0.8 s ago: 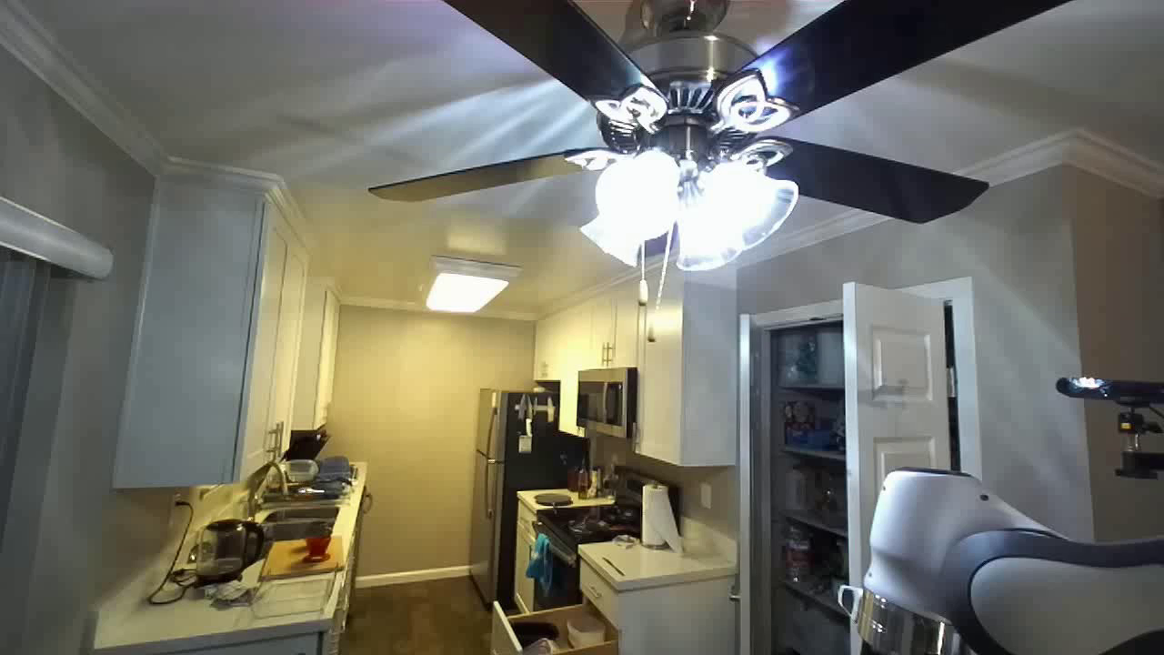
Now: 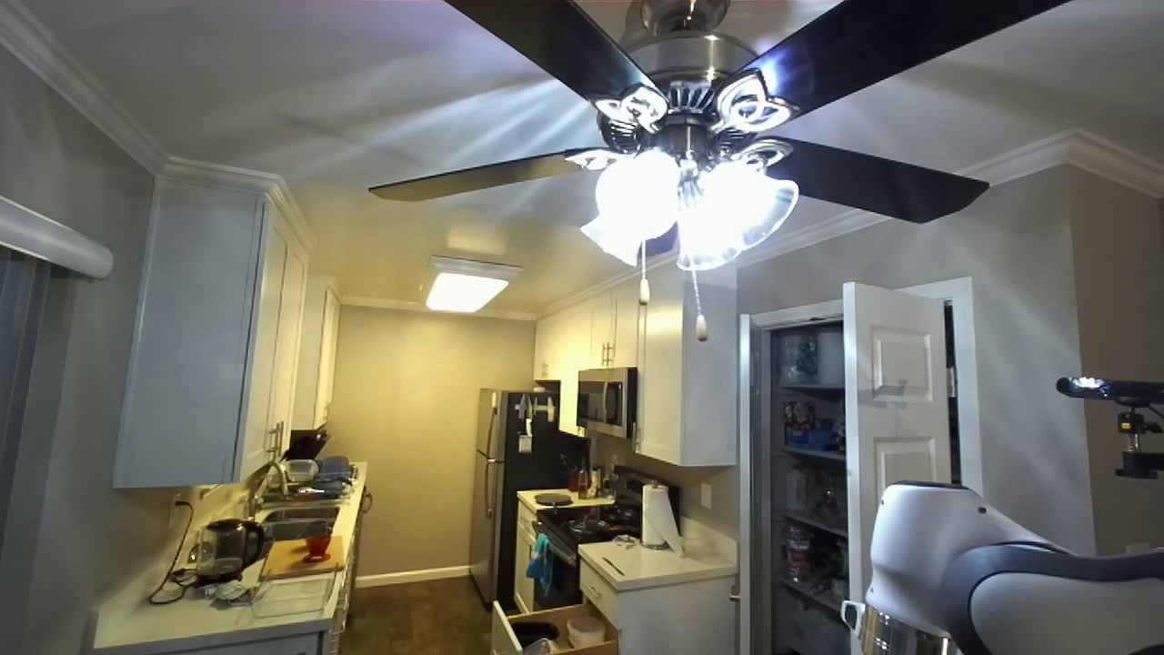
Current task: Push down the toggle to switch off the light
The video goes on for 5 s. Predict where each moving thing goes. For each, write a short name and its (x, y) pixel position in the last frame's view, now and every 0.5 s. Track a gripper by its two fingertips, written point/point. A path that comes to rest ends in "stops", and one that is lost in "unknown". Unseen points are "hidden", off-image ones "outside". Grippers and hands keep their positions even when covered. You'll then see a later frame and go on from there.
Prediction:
long pull chain with wooden knob: (697, 295) (673, 298) (658, 296) (688, 291) (673, 291) (688, 291) (670, 292) (693, 290) (662, 292) (701, 290) (694, 294)
gripper: outside outside outside (575, 526)/(530, 569) (622, 360)/(576, 369) (692, 381)/(648, 386) (688, 398)/(645, 403) (687, 397)/(644, 400) (690, 381)/(648, 375) (684, 345)/(642, 335) (692, 322)/(650, 311)

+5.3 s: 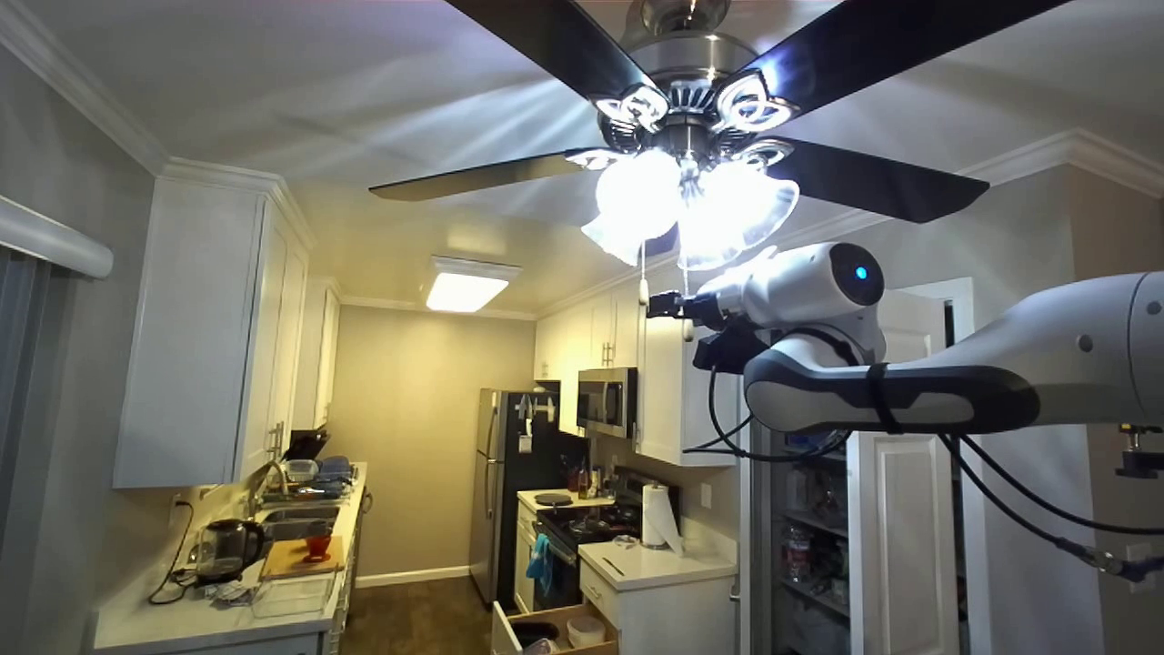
gripper: (694, 320)/(652, 312) (698, 318)/(655, 312) (702, 320)/(658, 314) (704, 328)/(660, 322) (703, 335)/(659, 330) (697, 336)/(665, 332) (687, 330)/(676, 328) (686, 331)/(683, 330) (690, 337)/(686, 337) (694, 363)/(678, 363) (716, 396)/(678, 398)

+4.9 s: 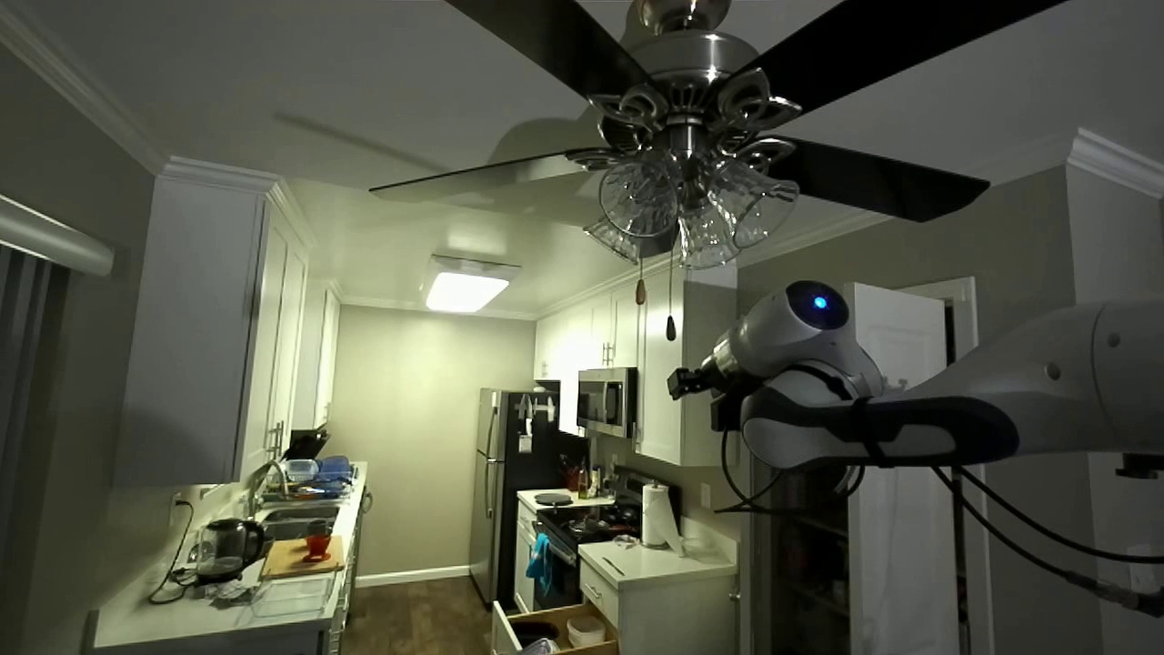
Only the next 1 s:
gripper: (712, 392)/(677, 393) (729, 420)/(684, 424) (730, 429)/(685, 434)

